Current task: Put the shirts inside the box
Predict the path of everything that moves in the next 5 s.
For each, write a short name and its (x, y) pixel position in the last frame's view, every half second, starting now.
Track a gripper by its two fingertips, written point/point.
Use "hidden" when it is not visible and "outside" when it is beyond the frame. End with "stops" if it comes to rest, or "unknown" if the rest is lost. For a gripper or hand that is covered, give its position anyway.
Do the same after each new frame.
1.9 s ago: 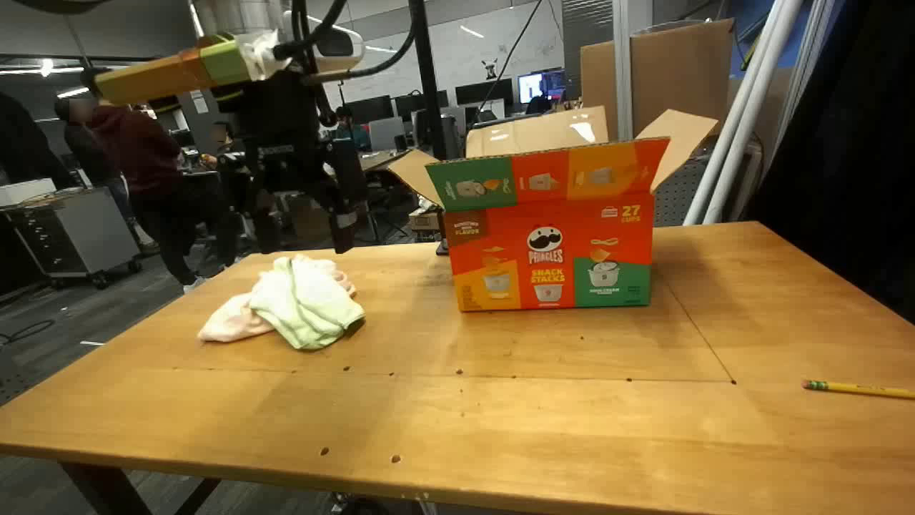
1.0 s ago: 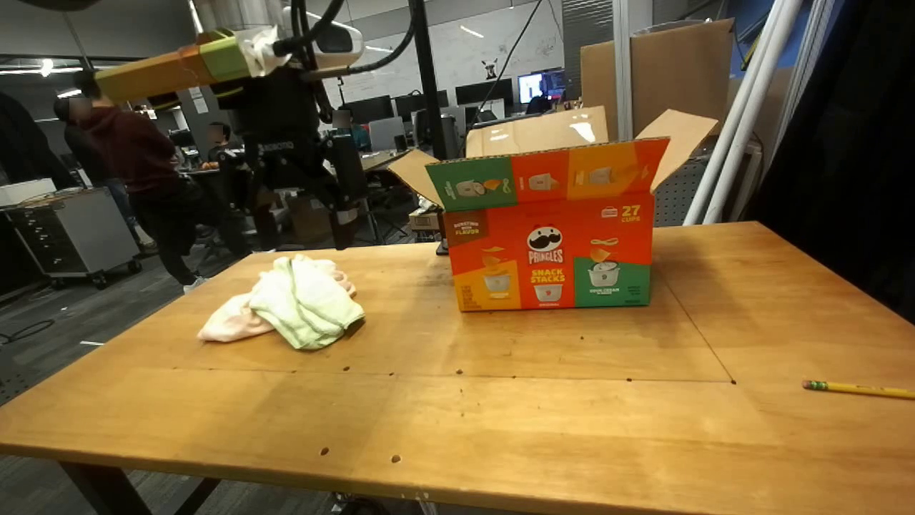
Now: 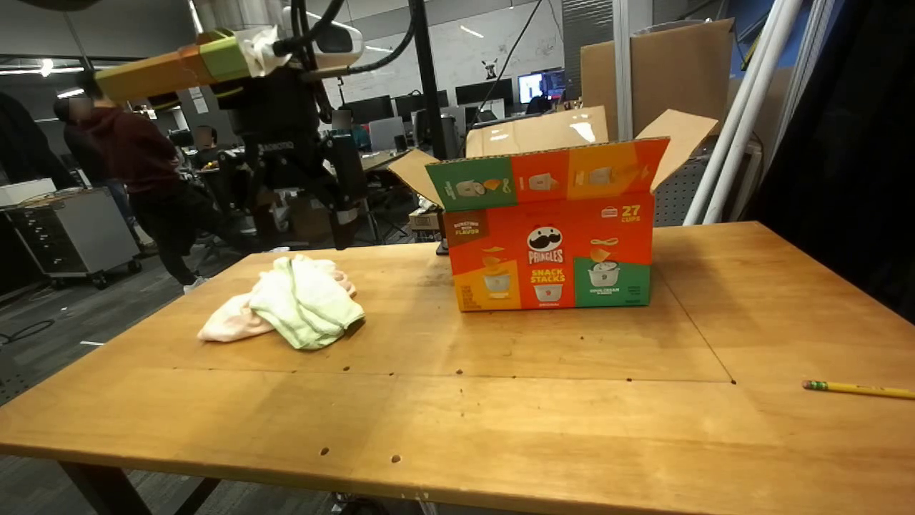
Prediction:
gripper: (344, 247)/(276, 250) (344, 247)/(276, 250) (343, 255)/(275, 257) (282, 283)/(217, 289) (249, 286)/(189, 293) (265, 262)/(211, 267) (239, 270)/(184, 284) (266, 273)/(218, 294) (300, 285)/(258, 307) (297, 298)/(280, 307) (284, 293)/(279, 296)

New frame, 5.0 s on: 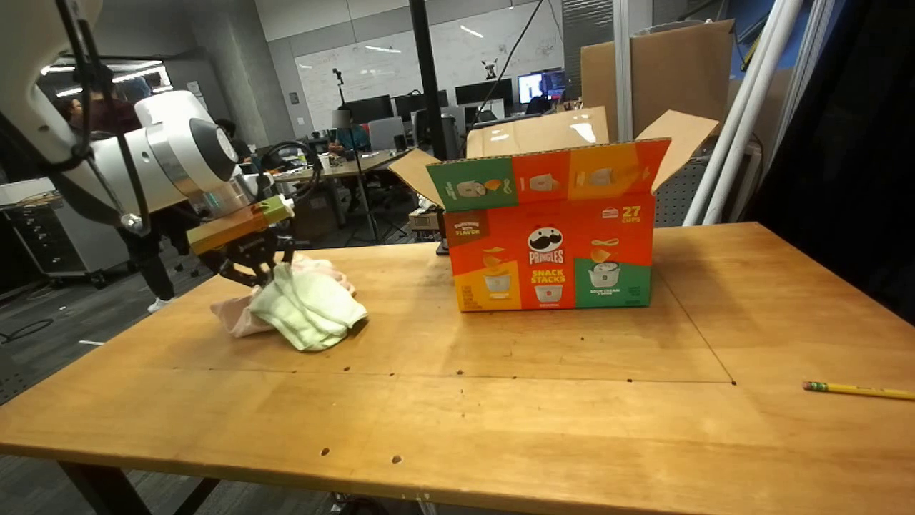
pink cloth: (282, 293) (284, 265) (293, 229) (322, 211) (327, 177) (349, 146) (370, 114) (395, 86) (425, 66) (447, 71) (449, 117)
gripper: (284, 293)/(279, 296) (276, 243)/(271, 246) (289, 189)/(284, 192) (303, 154)/(298, 157) (296, 109)/(292, 112) (313, 72)/(308, 75) (340, 43)/(335, 46) outside/(379, 0) outside outside (450, 84)/(445, 87)

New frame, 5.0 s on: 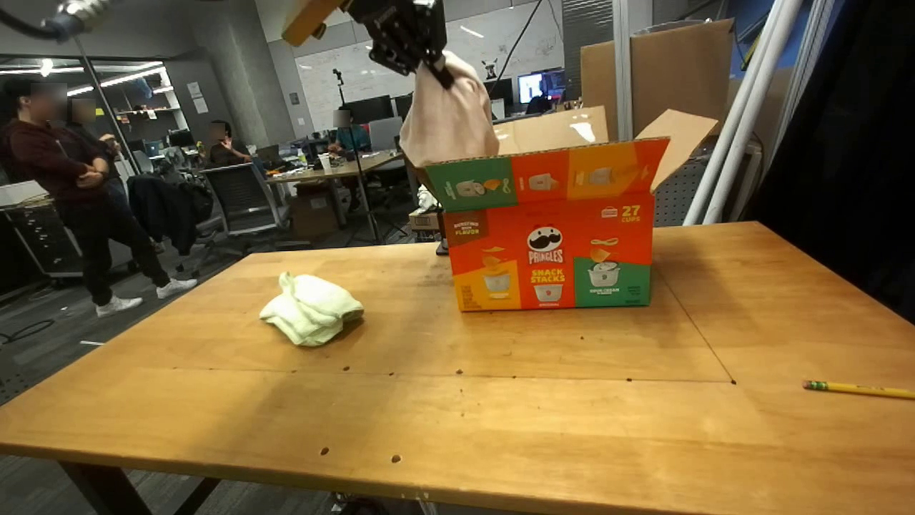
pink cloth: (449, 117) (436, 170) (435, 173) (435, 173) (433, 175) (435, 179) (445, 180) stops
gripper: (450, 84)/(445, 87) (456, 172)/(450, 174) (456, 175)/(451, 176) (456, 175)/(450, 178) (456, 166)/(426, 179) (447, 145)/(406, 167) (384, 150)/(345, 172) (348, 181)/(309, 204) (347, 215)/(307, 240) (322, 232)/(282, 259) (284, 247)/(237, 269)

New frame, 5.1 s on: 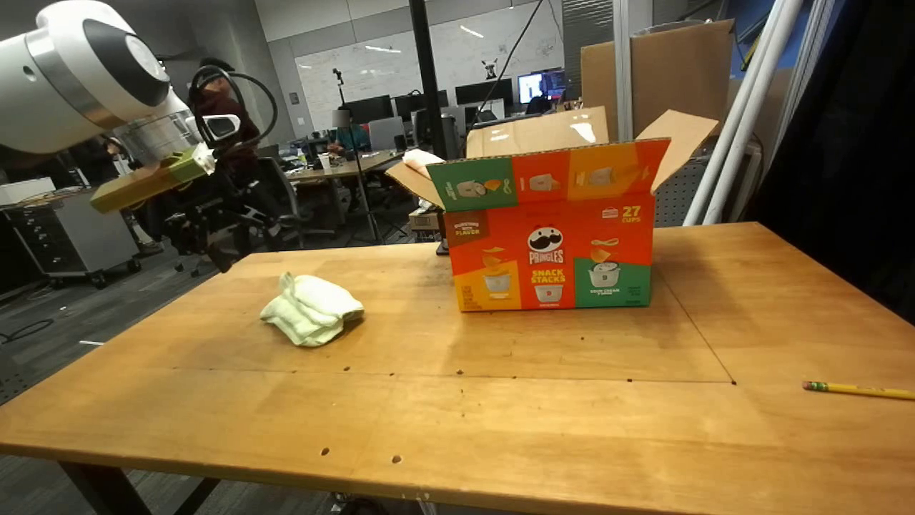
light green cloth: (310, 309) (310, 309) (310, 310) (311, 312) (317, 309) (327, 283) (325, 215) (349, 165) (379, 123) (418, 96) (452, 73)
gripper: (279, 249)/(230, 269) (279, 260)/(227, 280) (296, 294)/(245, 318) (305, 319)/(274, 335) (305, 320)/(301, 322) (324, 276)/(321, 278) (321, 199)/(318, 201) (343, 153)/(341, 155) (387, 101)/(384, 104) (425, 67)/(422, 70) (459, 49)/(456, 52)

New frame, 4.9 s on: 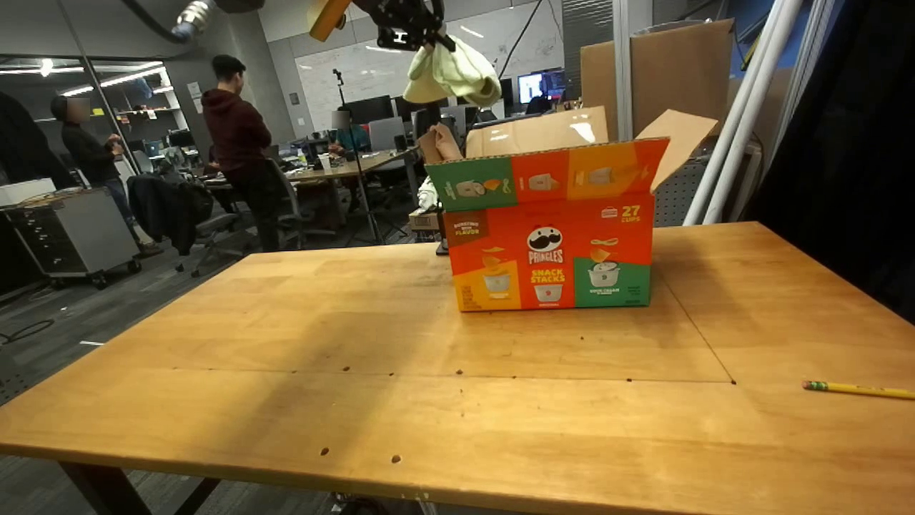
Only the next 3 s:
gripper: (454, 49)/(451, 52) (503, 68)/(500, 71) (535, 119)/(531, 122) (509, 170)/(499, 177) (505, 170)/(485, 184) stops

